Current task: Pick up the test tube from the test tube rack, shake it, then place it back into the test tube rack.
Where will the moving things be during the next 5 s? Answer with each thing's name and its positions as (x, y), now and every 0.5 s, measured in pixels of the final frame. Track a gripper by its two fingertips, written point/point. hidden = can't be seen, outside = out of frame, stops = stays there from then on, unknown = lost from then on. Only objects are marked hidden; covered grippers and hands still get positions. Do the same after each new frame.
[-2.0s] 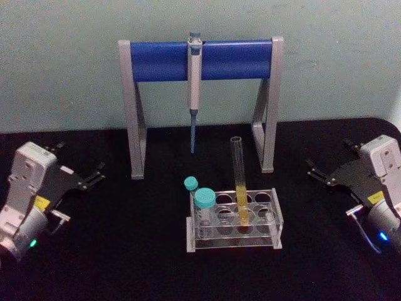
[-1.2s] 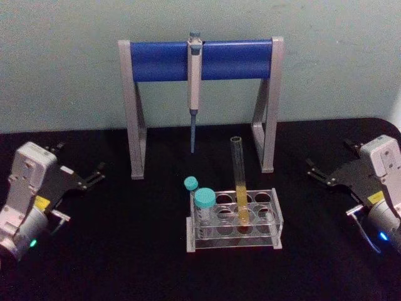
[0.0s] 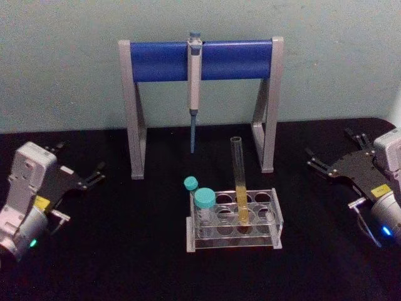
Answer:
glass test tube with yellow liquid: (240, 185) (240, 185) (240, 185) (240, 185) (240, 185) (240, 185) (240, 185) (241, 185) (244, 181) (247, 171) (251, 162)
robot's right gripper: (310, 150)/(347, 130) (285, 147)/(320, 123) (253, 157)/(284, 130) (234, 164)/(262, 139) (227, 172)/(254, 149) (225, 174)/(252, 152) (225, 174)/(252, 151) (229, 170)/(247, 155) (236, 165)/(243, 160) (236, 165)/(243, 160) (239, 158)/(245, 152)

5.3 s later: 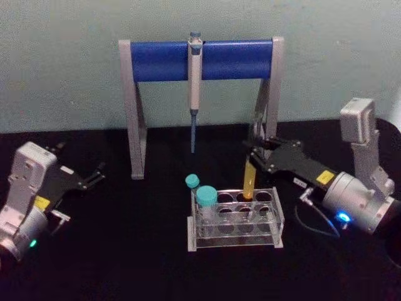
glass test tube with yellow liquid: (253, 156) (255, 146) (257, 136) (265, 128) (280, 124) (296, 120) (270, 128) (282, 129) (293, 129) (273, 134) (282, 145)
robot's right gripper: (247, 141)/(254, 136) (271, 117)/(278, 111) (271, 112)/(279, 107) (250, 122)/(257, 116) (278, 137)/(285, 130) (291, 107)/(299, 101) (262, 111)/(270, 105) (282, 132)/(288, 126) (288, 110)/(296, 104) (265, 123)/(272, 117) (281, 129)/(287, 122)

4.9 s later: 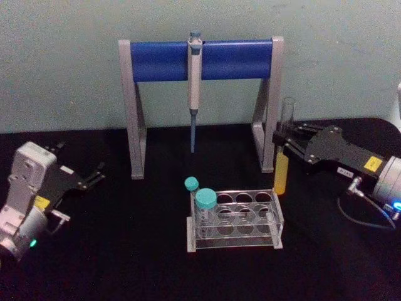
glass test tube with yellow liquid: (284, 145) (275, 145) (266, 145) (258, 146) (252, 154) (248, 161) (244, 170) (243, 176) (243, 179) (243, 180) (242, 182)
robot's right gripper: (278, 132)/(285, 125) (281, 113)/(288, 107) (259, 122)/(266, 117) (254, 131)/(260, 125) (246, 137)/(252, 131) (242, 146)/(248, 140) (238, 156)/(243, 150) (236, 163)/(241, 157) (236, 167)/(241, 161) stops

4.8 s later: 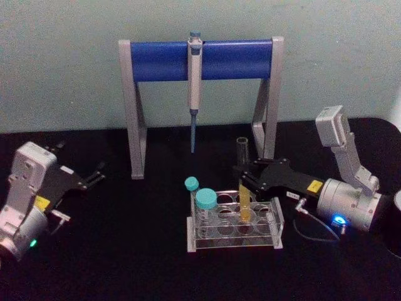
robot's right gripper: (237, 167)/(242, 161) (231, 171)/(245, 156) (228, 176)/(250, 152) (246, 152)/(273, 128) (294, 137)/(329, 121) (295, 169)/(329, 154) stops

